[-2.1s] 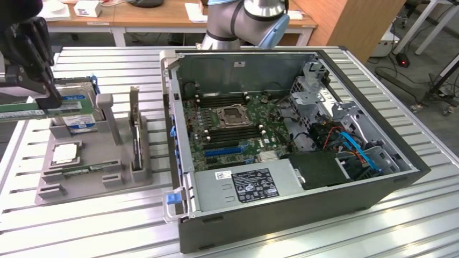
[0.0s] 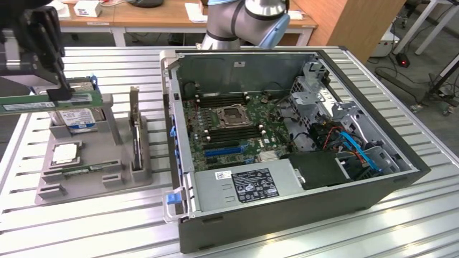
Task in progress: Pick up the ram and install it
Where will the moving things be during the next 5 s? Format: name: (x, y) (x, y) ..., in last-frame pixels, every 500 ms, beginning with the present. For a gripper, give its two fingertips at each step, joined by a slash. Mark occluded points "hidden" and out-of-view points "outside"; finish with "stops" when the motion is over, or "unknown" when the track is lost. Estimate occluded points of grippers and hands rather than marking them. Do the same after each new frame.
green RAM stick: (42, 102) (55, 102) (67, 101) (80, 100) (91, 100) (104, 99) (118, 98) (132, 97) (145, 97) (156, 96) (167, 95)
gripper: (63, 96)/(63, 96) (75, 95)/(75, 95) (88, 94)/(88, 95) (99, 94)/(99, 94) (109, 93)/(109, 93) (123, 92)/(123, 93) (138, 92)/(138, 92) (151, 91)/(151, 91) (163, 90)/(163, 90) (173, 90)/(173, 90) (183, 89)/(183, 89)

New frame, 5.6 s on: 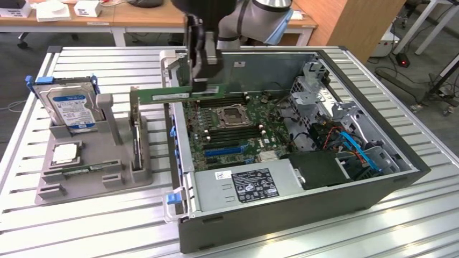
green RAM stick: (181, 94) (192, 93) (203, 93) (214, 93) (225, 92) (236, 92) (246, 91) (257, 90) stops
gripper: (198, 88)/(198, 88) (210, 87)/(210, 88) (222, 87)/(222, 87) (232, 86)/(232, 86) (242, 86)/(242, 86) (253, 85)/(253, 85) (262, 85)/(262, 85) (271, 84)/(271, 84) (273, 84)/(274, 84) (272, 82)/(273, 83) (271, 80)/(271, 81)

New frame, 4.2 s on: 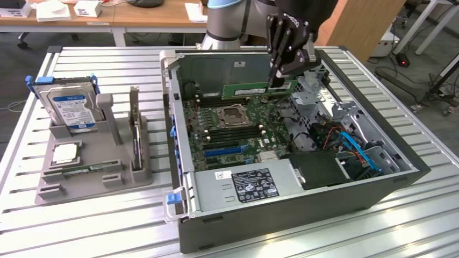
green RAM stick: (259, 90) (258, 88) (257, 86) (256, 85) (254, 84) (253, 81) (251, 77) (249, 74) stops
gripper: (273, 84)/(274, 84) (272, 81)/(272, 82) (271, 80)/(271, 80) (270, 79)/(270, 79) (269, 78)/(269, 78) (267, 76)/(267, 76) (265, 72)/(265, 72) (262, 69)/(262, 69) stops

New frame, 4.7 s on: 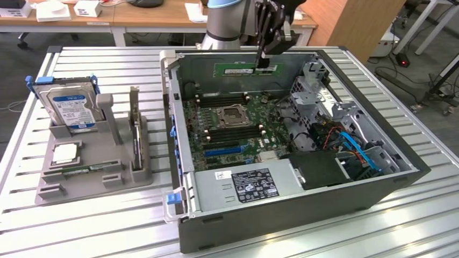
green RAM stick: (247, 71) (247, 72) (247, 74) (246, 75) (246, 76) (246, 78) (245, 81) stops
gripper: (260, 65)/(260, 66) (260, 67)/(260, 67) (259, 69)/(260, 69) (259, 70)/(259, 70) (259, 70)/(259, 71) (258, 73)/(258, 73) (257, 77)/(257, 77) (256, 80)/(256, 80) (256, 80)/(256, 80) (255, 78)/(255, 78) (253, 75)/(253, 75)

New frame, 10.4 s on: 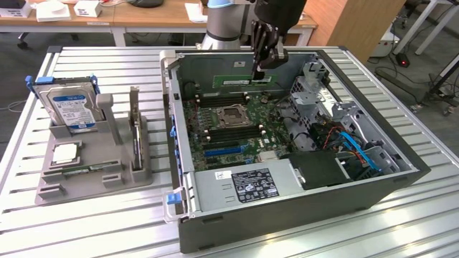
green RAM stick: (245, 82) (244, 83) (243, 84) (243, 85) (243, 86) (242, 86) (242, 86) (242, 87) (241, 90) (241, 93) (240, 96)
gripper: (256, 77)/(256, 77) (255, 78)/(255, 78) (255, 79)/(255, 80) (254, 80)/(255, 80) (254, 81)/(254, 81) (254, 81)/(254, 81) (254, 81)/(254, 81) (254, 83)/(254, 83) (253, 86)/(253, 86) (252, 89)/(252, 89) (251, 92)/(251, 92)

